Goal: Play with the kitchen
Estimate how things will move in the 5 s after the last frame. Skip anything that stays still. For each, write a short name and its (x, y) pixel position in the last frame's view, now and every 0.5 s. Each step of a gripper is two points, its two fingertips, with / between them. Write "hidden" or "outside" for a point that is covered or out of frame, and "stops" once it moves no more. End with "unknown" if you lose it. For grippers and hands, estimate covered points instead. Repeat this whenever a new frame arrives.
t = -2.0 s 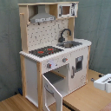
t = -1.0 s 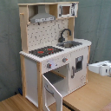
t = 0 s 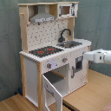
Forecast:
gripper: (83, 52)/(91, 51) (82, 47)/(89, 45) (80, 41)/(88, 39) (79, 33)/(86, 32) (77, 27)/(84, 26) (75, 24)/(82, 23) (73, 21)/(80, 20) (72, 18)/(79, 17) (71, 18)/(77, 17) (67, 17)/(73, 17) (64, 16)/(70, 15)

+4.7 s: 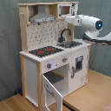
gripper: (66, 17)/(72, 16) (63, 15)/(70, 15) (60, 16)/(67, 15) (58, 14)/(65, 14) (56, 13)/(62, 13) (56, 13)/(60, 12) (58, 13)/(58, 13) (54, 13)/(61, 13) (55, 11)/(62, 11) (58, 14)/(61, 14) (61, 13)/(61, 13)

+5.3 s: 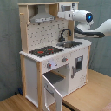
white toy microwave door: (68, 11) (69, 11) (70, 11) stops
gripper: (62, 13)/(62, 13) (65, 14)/(65, 14) (67, 13)/(67, 13) (69, 14)/(69, 14) (71, 12)/(71, 12) (69, 11)/(74, 11) (70, 4)/(75, 5) outside/(76, 1) outside outside outside

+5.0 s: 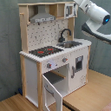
gripper: outside outside outside/(70, 0) outside/(68, 2) outside/(65, 5) outside/(64, 7) (60, 1)/(62, 10) (60, 1)/(62, 11) (59, 4)/(60, 14) (57, 7)/(58, 17) (56, 9)/(56, 20)

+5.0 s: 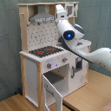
gripper: (56, 9)/(56, 20) (56, 9)/(55, 19) (56, 8)/(54, 18) (58, 5)/(55, 16) (57, 9)/(57, 9) (59, 9)/(59, 9) (64, 8)/(64, 8) (60, 10)/(60, 10) (57, 10)/(57, 10) (63, 9)/(63, 9) (67, 10)/(67, 10)

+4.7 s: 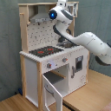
white toy microwave door: (72, 11) (73, 11) (75, 11) (77, 11) (80, 11) (82, 11) (84, 11) (86, 11) stops
gripper: (65, 9)/(65, 9) (68, 10)/(68, 10) (72, 11)/(72, 11) (75, 12)/(75, 12) (79, 12)/(79, 12) (83, 13)/(83, 13) (86, 13)/(86, 13) (88, 13)/(88, 13) (89, 8)/(86, 18) (86, 8)/(83, 18) (80, 8)/(79, 18)

